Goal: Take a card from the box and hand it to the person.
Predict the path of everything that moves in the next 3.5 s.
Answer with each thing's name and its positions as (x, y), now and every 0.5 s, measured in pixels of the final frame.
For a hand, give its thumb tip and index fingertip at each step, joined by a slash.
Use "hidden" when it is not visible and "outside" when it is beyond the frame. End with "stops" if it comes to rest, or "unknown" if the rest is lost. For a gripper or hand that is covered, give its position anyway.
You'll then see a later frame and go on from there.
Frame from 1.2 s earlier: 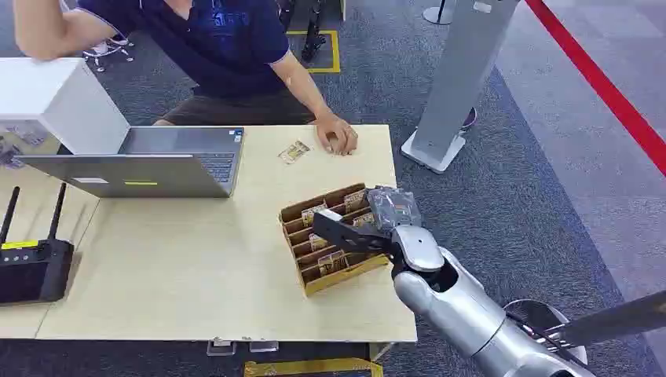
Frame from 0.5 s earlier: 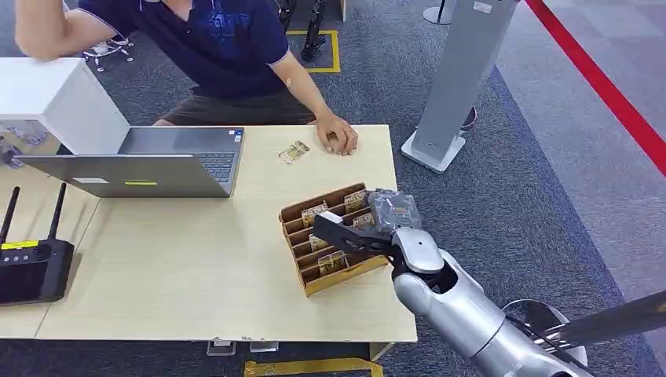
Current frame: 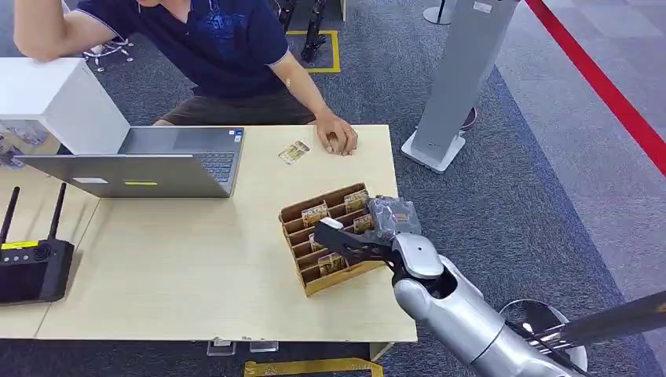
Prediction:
small yellow printed card: (363, 223) (364, 226) (363, 224) (360, 205) (351, 155) (314, 146) (311, 153) hidden
five-fingered robot hand: (362, 235)/(369, 218) (362, 233)/(367, 225) (363, 230)/(367, 222) (360, 211)/(364, 202) (351, 161)/(352, 149) (317, 157)/(316, 144) (319, 166)/(321, 144) (327, 162)/(342, 115)
human hand: (329, 150)/(339, 152) (329, 150)/(339, 152) (329, 150)/(339, 152) (328, 148)/(340, 150) (323, 140)/(336, 143) (306, 143)/(315, 149) (301, 151)/(314, 157) (304, 141)/(321, 148)

